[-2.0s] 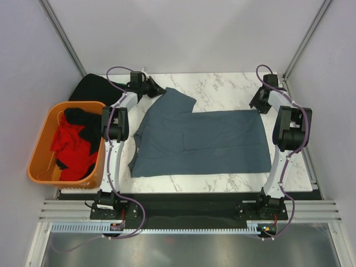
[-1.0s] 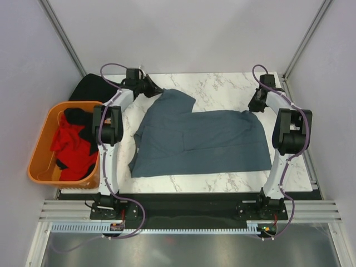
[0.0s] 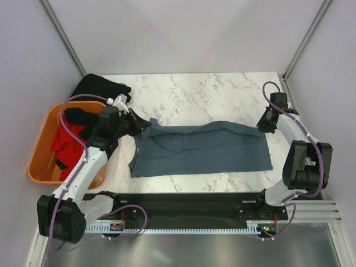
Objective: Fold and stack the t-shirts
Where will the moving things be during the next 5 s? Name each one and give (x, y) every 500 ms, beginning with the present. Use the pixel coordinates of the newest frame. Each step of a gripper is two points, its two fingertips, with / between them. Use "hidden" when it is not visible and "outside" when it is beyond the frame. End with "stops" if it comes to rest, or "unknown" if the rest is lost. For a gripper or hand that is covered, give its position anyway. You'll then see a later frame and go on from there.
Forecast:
blue-gray t-shirt: (200, 149) (201, 151) (201, 152) (202, 151) (205, 149) (207, 148) (208, 148) (208, 142) (206, 129) stops
robot's left gripper: (150, 123)/(150, 123) (144, 136)/(144, 136) (138, 154)/(147, 150) (145, 159)/(154, 153) (167, 132)/(177, 126) (165, 93)/(180, 88) (131, 144)/(147, 143) (125, 145)/(142, 143) (125, 145)/(142, 143) (163, 161)/(177, 160) (190, 175)/(203, 175)
robot's right gripper: (261, 129)/(261, 129) (266, 131)/(266, 131) (254, 121)/(268, 132) (225, 138)/(239, 144) (215, 153)/(229, 160) (195, 132)/(212, 135) (181, 129)/(198, 128) (182, 99)/(195, 104) (187, 87)/(199, 96) (225, 103)/(242, 111) (236, 154)/(253, 163)

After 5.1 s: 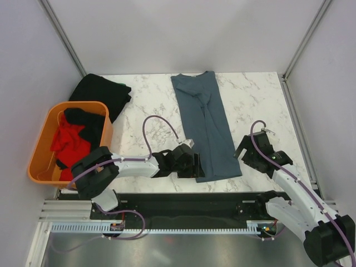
blue-gray t-shirt: (206, 127) (203, 128) (199, 131) (198, 136) (196, 129) (196, 120) stops
robot's left gripper: (193, 176)/(204, 175) (190, 177)/(190, 177) (186, 178)/(186, 178) (187, 185)/(187, 185) (180, 168)/(180, 168) (175, 137)/(175, 137) (173, 125)/(173, 125) (160, 109)/(173, 102) (162, 144)/(175, 140) (167, 149)/(179, 146) (170, 153)/(179, 150)
robot's right gripper: (235, 155)/(252, 164) (227, 167)/(243, 176) (221, 176)/(229, 180) (225, 183)/(225, 183) (222, 158)/(222, 158) (225, 131)/(225, 131) (220, 121)/(220, 121) (213, 94)/(227, 98) (218, 143)/(229, 147) (214, 149)/(221, 151) (215, 148)/(215, 148)

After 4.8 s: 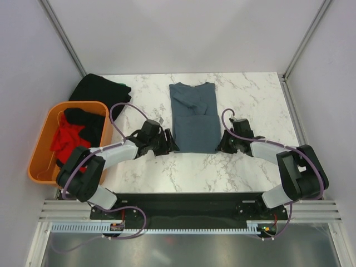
blue-gray t-shirt: (195, 118) (195, 118) (195, 120) (193, 138) (191, 140) (191, 138) (189, 133) (189, 128) stops
robot's left gripper: (169, 152)/(178, 149) (173, 151)/(180, 149) (176, 152)/(176, 152) (176, 166)/(176, 166) (169, 161)/(169, 161) (164, 138)/(164, 138) (164, 118)/(164, 118) (162, 111)/(172, 105) (154, 106)/(167, 100) (125, 137)/(142, 133) (127, 132)/(144, 127)
robot's right gripper: (217, 149)/(217, 150) (213, 147)/(213, 147) (214, 150)/(214, 150) (219, 161)/(219, 161) (222, 155)/(222, 155) (216, 132)/(216, 132) (211, 116)/(211, 116) (203, 107)/(216, 113) (193, 117)/(208, 120) (201, 148)/(214, 150) (194, 148)/(208, 148)

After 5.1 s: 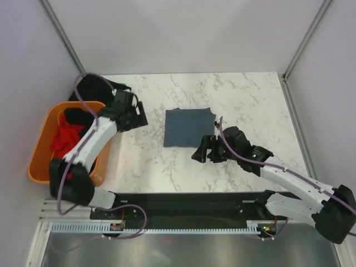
blue-gray t-shirt: (190, 129) (190, 129) (190, 129) (190, 129) (190, 129) (190, 129) (191, 129) (185, 117) (160, 94) (136, 82) (121, 76)
folded black t-shirt stack: (101, 96) (100, 96) (95, 95) stops
robot's left gripper: (129, 129)/(145, 124) (129, 107)/(144, 104) (120, 95)/(133, 92) (116, 89)/(131, 84) (146, 89)/(159, 85) (159, 115)/(171, 111) (171, 118)/(179, 115) (179, 107)/(179, 107) (150, 72)/(150, 72) (137, 70)/(137, 70) (114, 59)/(114, 59)
robot's right gripper: (193, 156)/(207, 155) (199, 177)/(213, 176) (196, 177)/(209, 175) (196, 175)/(210, 174) (197, 175)/(211, 174) (199, 175)/(212, 174) (199, 174)/(212, 174) (200, 174)/(212, 174) (202, 174)/(214, 174) (204, 173)/(215, 174) (205, 173)/(216, 173)

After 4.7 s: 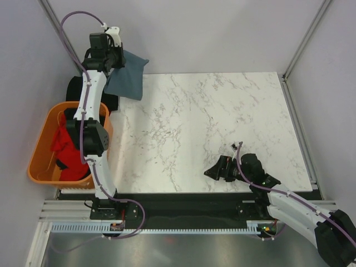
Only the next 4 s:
blue-gray t-shirt: (126, 76) (117, 77) (108, 78) (105, 80) (107, 84) (103, 85) (99, 86) (97, 87) (96, 87)
robot's left gripper: (125, 61)/(125, 61) (109, 58)/(109, 58) (99, 61)/(99, 61) (98, 63)/(98, 63) (96, 67)/(96, 67) (82, 67)/(82, 67) (65, 66)/(83, 67) (67, 65)/(84, 64) (119, 53)/(138, 55)

